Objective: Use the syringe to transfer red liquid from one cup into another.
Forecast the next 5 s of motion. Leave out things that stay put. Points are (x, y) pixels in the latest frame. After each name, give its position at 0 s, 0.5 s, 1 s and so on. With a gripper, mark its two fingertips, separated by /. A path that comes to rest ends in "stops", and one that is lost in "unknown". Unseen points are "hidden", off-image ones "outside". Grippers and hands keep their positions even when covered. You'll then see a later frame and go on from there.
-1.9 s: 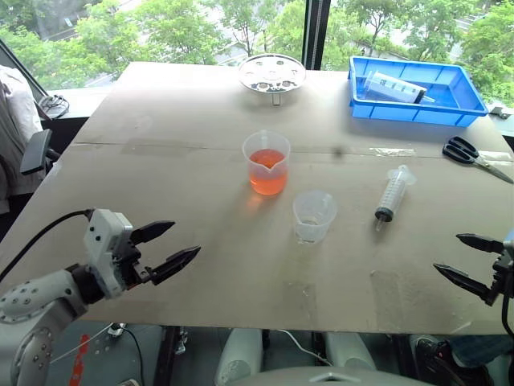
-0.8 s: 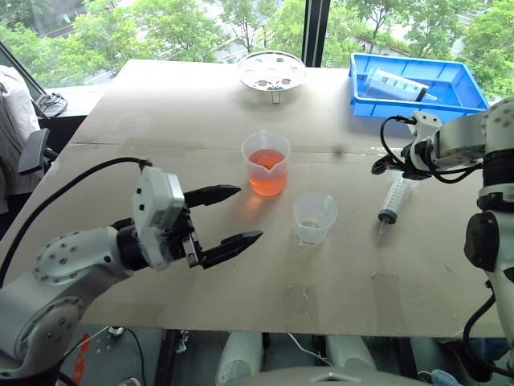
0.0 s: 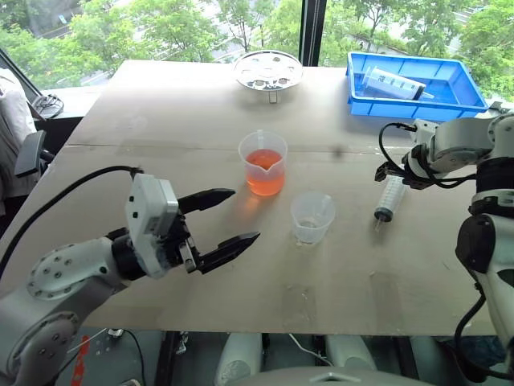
clear plastic syringe: (392, 196) (394, 197) (390, 199) (388, 210) (387, 221) (320, 94) (271, 88) (255, 122) (251, 125) (247, 127) (246, 127)
left gripper: (235, 191)/(260, 233) (230, 192)/(256, 232) (228, 190)/(256, 228) (230, 187)/(258, 225) (232, 184)/(261, 222) (188, 152)/(226, 175) (145, 111)/(192, 129) (144, 48)/(192, 75) (202, 69)/(234, 99) (218, 52)/(239, 90) (238, 66)/(243, 89)
right gripper: (385, 170)/(375, 179) (404, 187)/(386, 186) (392, 177)/(377, 190) (387, 191)/(372, 205) (382, 205)/(366, 220) (327, 73)/(304, 74) (282, 71)/(255, 77) (264, 105)/(241, 114) (259, 109)/(236, 118) (255, 111)/(230, 120) (254, 112)/(230, 121)

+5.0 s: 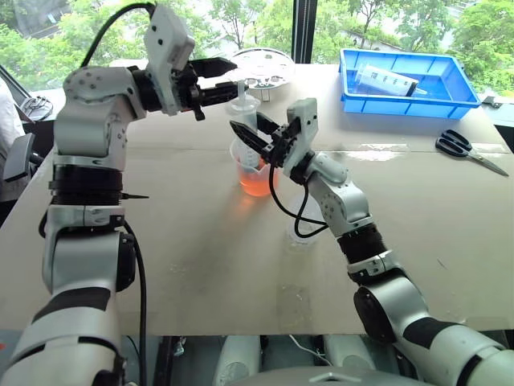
clear plastic syringe: (246, 127) (249, 126) (250, 125) (251, 124) (246, 112) (248, 83) (266, 62) (323, 99) (316, 148) (310, 158) (307, 163)
left gripper: (238, 66)/(243, 89) (243, 78)/(245, 87) (243, 74)/(247, 82) (243, 71)/(248, 78) (222, 58)/(240, 77) (199, 61)/(227, 83) (193, 70)/(222, 84) (222, 74)/(248, 87) (263, 79)/(285, 102) (288, 80)/(307, 108) (304, 96)/(311, 114)
right gripper: (254, 112)/(230, 121) (256, 111)/(233, 121) (258, 112)/(234, 122) (258, 113)/(235, 123) (254, 100)/(230, 109) (259, 70)/(231, 77) (282, 48)/(252, 46) (339, 87)/(309, 89) (329, 137)/(302, 146) (321, 144)/(295, 157) (318, 147)/(292, 161)

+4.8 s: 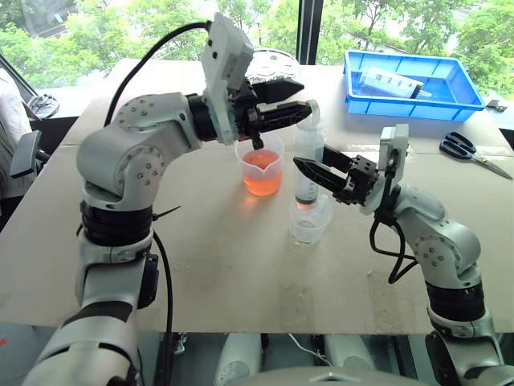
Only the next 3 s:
clear plastic syringe: (308, 158) (305, 169) (313, 177) (359, 191) (405, 205) (404, 222) (399, 226)
left gripper: (304, 87)/(313, 109) (303, 109)/(307, 123) (298, 121)/(301, 133) (277, 123)/(291, 140) (256, 124)/(281, 147) (248, 150)/(274, 176) (233, 192)/(255, 225)
right gripper: (320, 144)/(293, 158) (316, 150)/(290, 165) (322, 156)/(297, 170) (365, 169)/(341, 182) (409, 182)/(384, 193) (400, 200)/(378, 212) (411, 215)/(394, 237)

